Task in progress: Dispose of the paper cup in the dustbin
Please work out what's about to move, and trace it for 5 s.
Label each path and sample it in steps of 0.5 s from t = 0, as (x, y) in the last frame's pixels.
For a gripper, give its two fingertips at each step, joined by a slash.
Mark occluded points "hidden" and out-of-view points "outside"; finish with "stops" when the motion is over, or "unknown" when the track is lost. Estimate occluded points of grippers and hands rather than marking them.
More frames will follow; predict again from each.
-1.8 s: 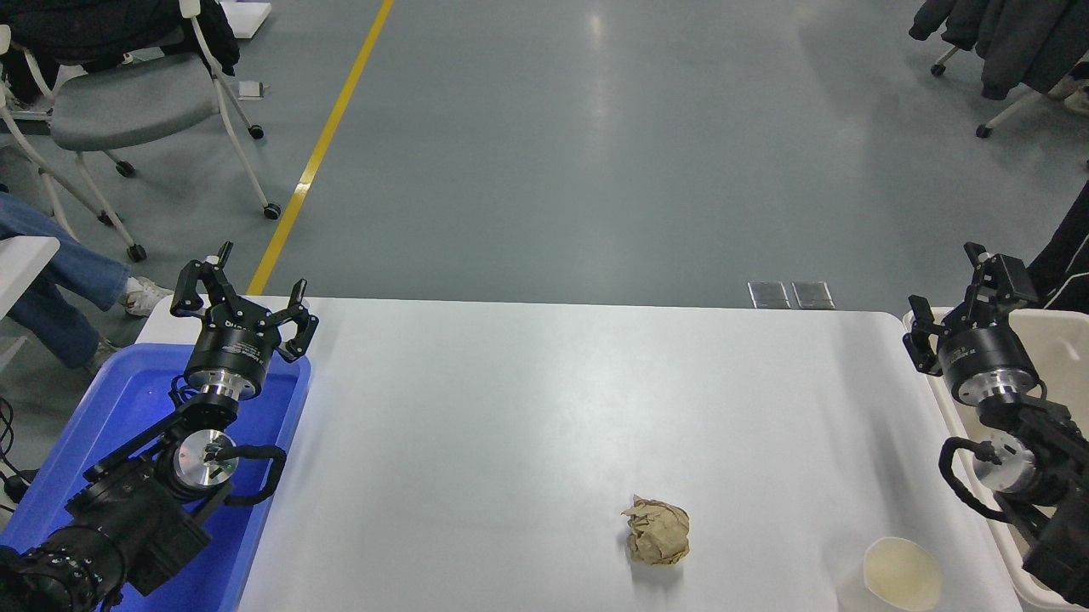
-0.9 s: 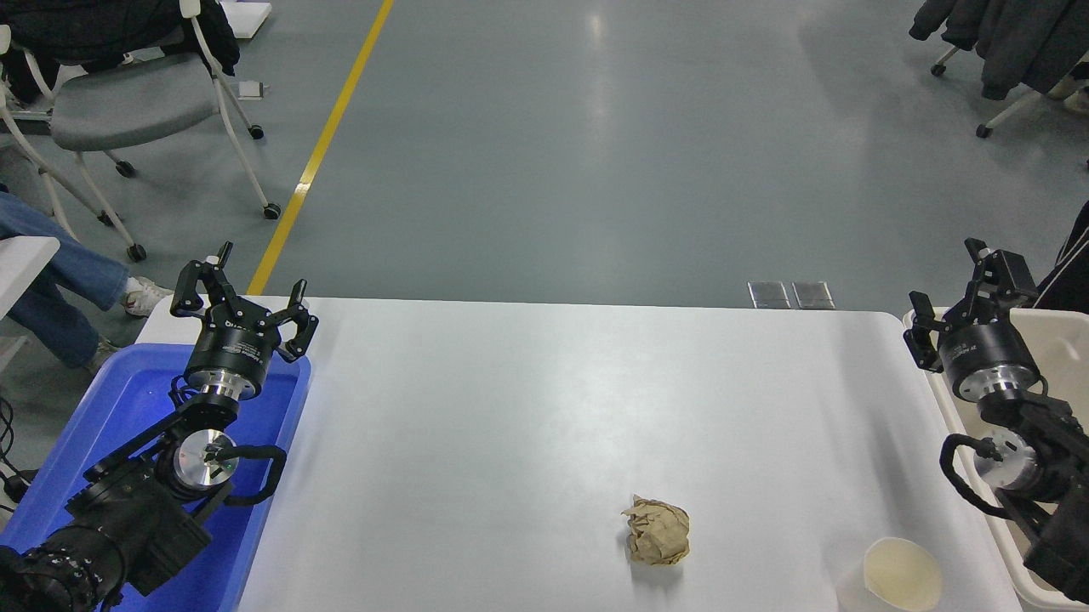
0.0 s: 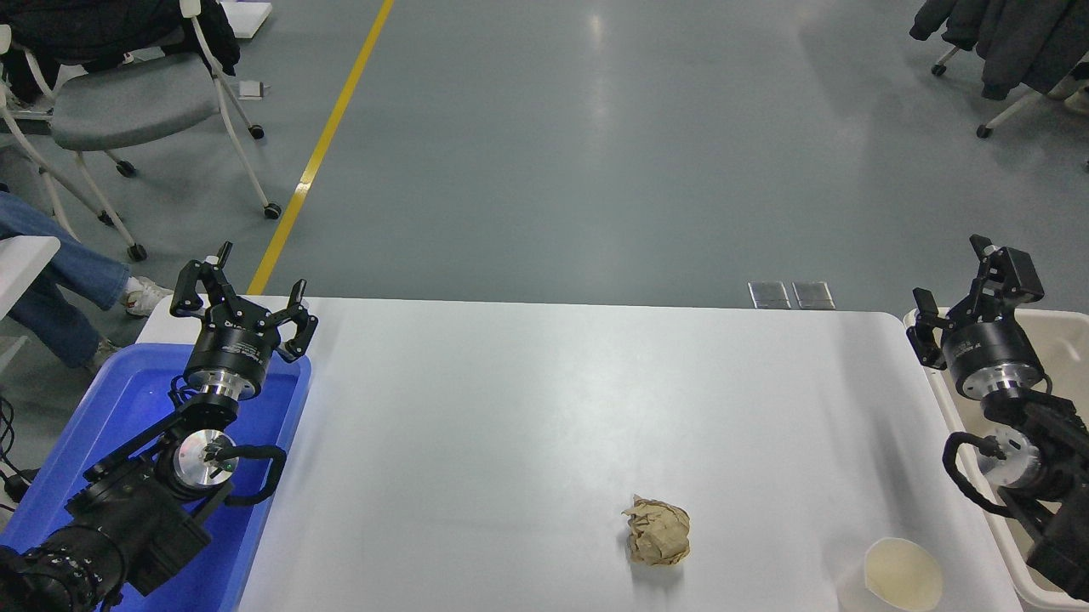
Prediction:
white paper cup: (890, 580) (890, 580) (890, 580) (890, 580) (890, 580) (890, 580) (890, 580) (890, 580) (895, 576) (903, 553) (917, 504)
right gripper: (919, 289)/(975, 236) (910, 291)/(963, 235) (866, 294)/(888, 229) (833, 344)/(824, 321) (824, 451)/(833, 454) (855, 541)/(872, 550) (878, 565)/(895, 577) (891, 568)/(907, 577) (909, 558)/(922, 566) (919, 535)/(933, 542) (938, 488)/(951, 492)

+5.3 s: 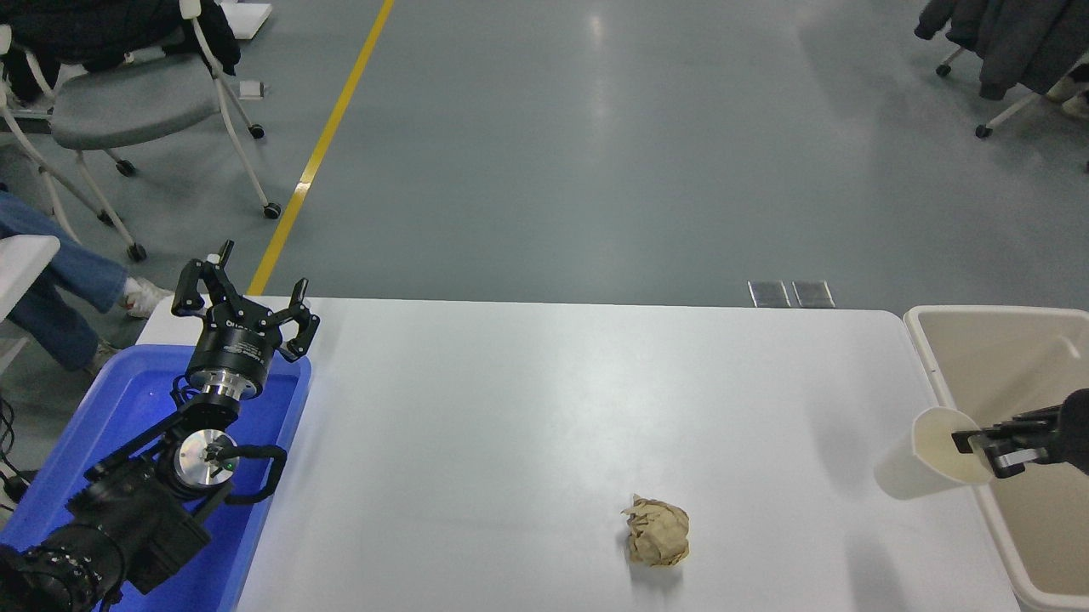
white paper cup: (932, 454) (946, 361) (994, 337) (1051, 338) (1086, 374) (1087, 420) (1086, 452) (1011, 530) hidden hidden hidden
right gripper: (955, 439)/(968, 440) (970, 344)/(988, 343) (1023, 322)/(1042, 320) outside outside outside outside outside outside outside (1007, 311)/(1041, 240)

